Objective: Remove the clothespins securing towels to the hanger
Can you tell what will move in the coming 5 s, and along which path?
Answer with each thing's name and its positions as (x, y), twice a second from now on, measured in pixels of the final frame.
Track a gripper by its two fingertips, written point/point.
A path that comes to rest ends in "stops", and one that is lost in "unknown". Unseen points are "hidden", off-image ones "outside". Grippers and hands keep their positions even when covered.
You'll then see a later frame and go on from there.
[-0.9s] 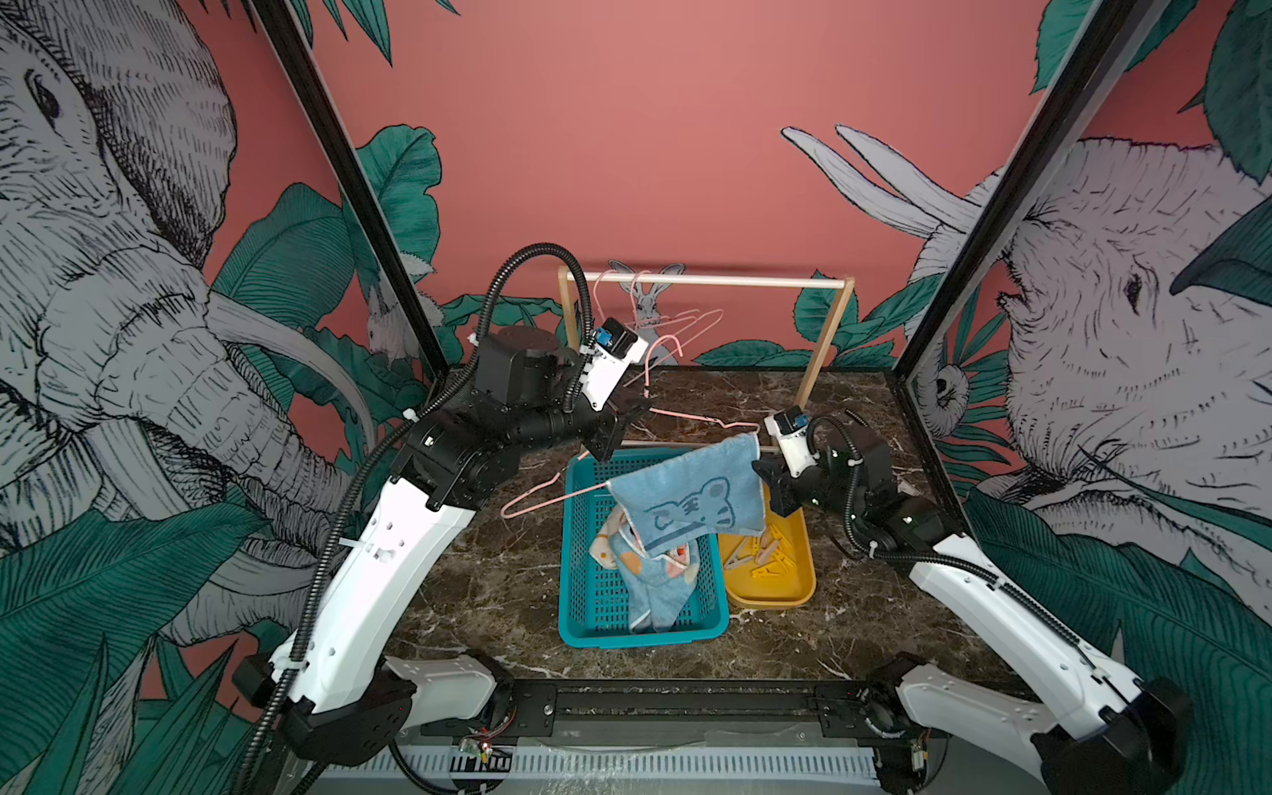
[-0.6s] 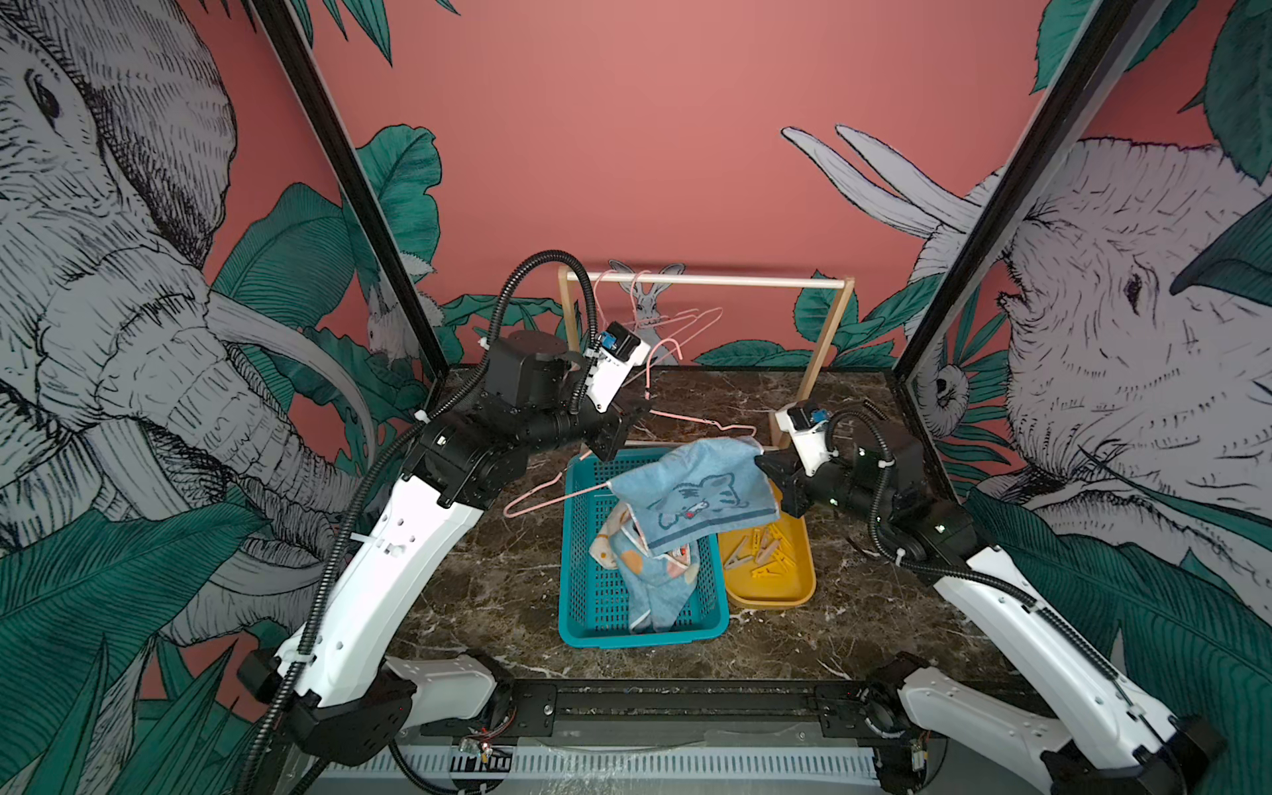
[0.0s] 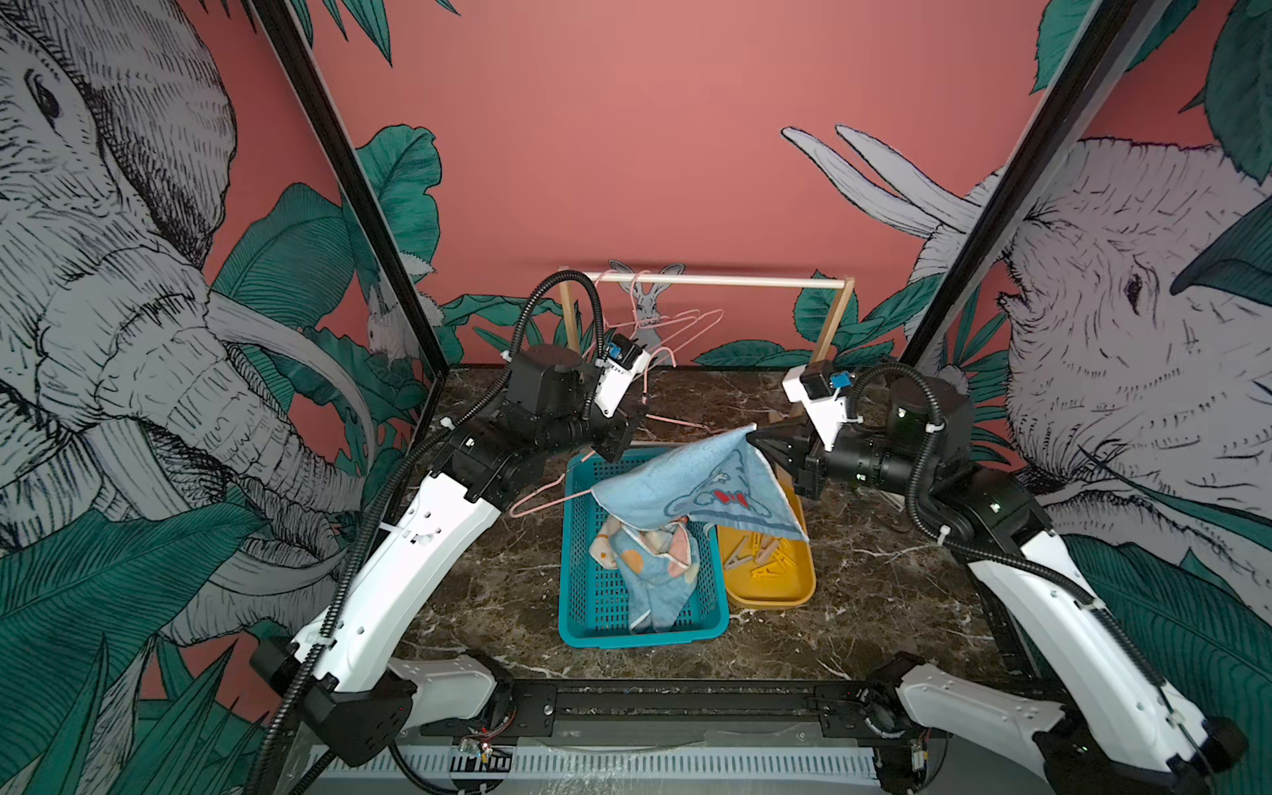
blue bear towel: (706, 487) (684, 485) (715, 497) (686, 527) (662, 551) stops
pink wire hanger: (626, 443) (610, 449) (606, 451) (606, 446) (606, 440) (605, 432) (604, 426) (604, 421) (604, 415) (636, 393) (671, 357)
robot's left gripper: (643, 408)/(643, 408) (629, 416)/(629, 416) (617, 420)/(617, 420) (615, 413)/(615, 413) (614, 403)/(615, 403) (615, 400)/(616, 400) (612, 393)/(612, 393) (611, 393)/(611, 393) (611, 386)/(611, 386) (640, 362)/(640, 362) (676, 324)/(676, 324)
robot's right gripper: (747, 437)/(747, 436) (725, 420)/(725, 420) (715, 413)/(715, 412) (679, 470)/(679, 469) (659, 529)/(659, 529) (656, 542)/(656, 542) (650, 527)/(650, 527) (652, 526)/(667, 513) (675, 518)/(693, 502) (743, 532)/(764, 522) (746, 535)/(766, 526)

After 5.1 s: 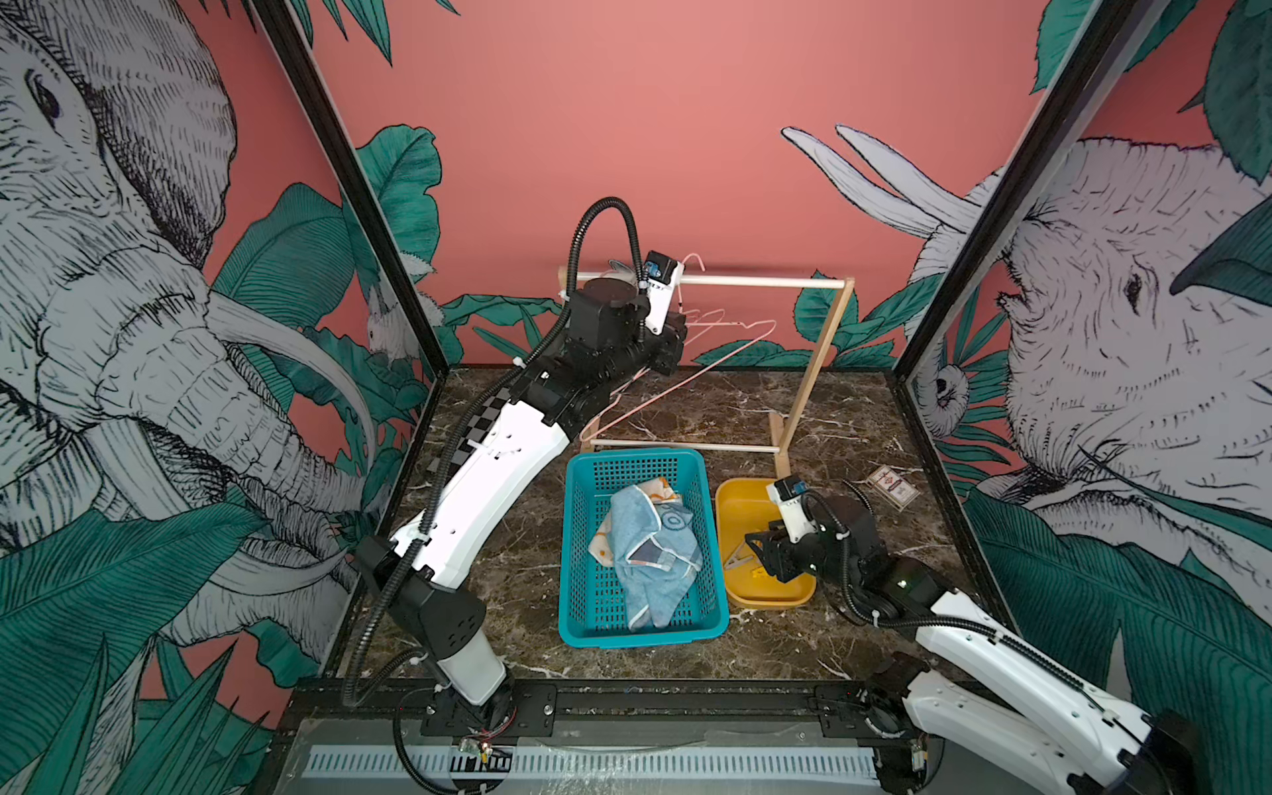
pink wire hanger: (678, 350) (690, 343) (690, 355) (691, 345) (693, 347) (695, 352) (697, 355) (699, 358) (684, 348) (704, 356) (684, 348)
robot's left gripper: (681, 318)/(681, 318) (702, 314)/(702, 314) (699, 330)/(699, 330) (671, 325)/(711, 342) (590, 356)/(647, 378) (490, 452)/(547, 448) (475, 483)/(526, 473) (496, 477)/(543, 479) (515, 466)/(561, 475) (500, 473)/(546, 479) (501, 468)/(547, 473)
robot's right gripper: (746, 536)/(767, 526) (750, 535)/(770, 526) (750, 535)/(770, 526) (751, 535)/(781, 524) (785, 502)/(837, 496) (844, 478)/(900, 488) (853, 494)/(904, 506) (831, 482)/(880, 489) (822, 479)/(869, 482) stops

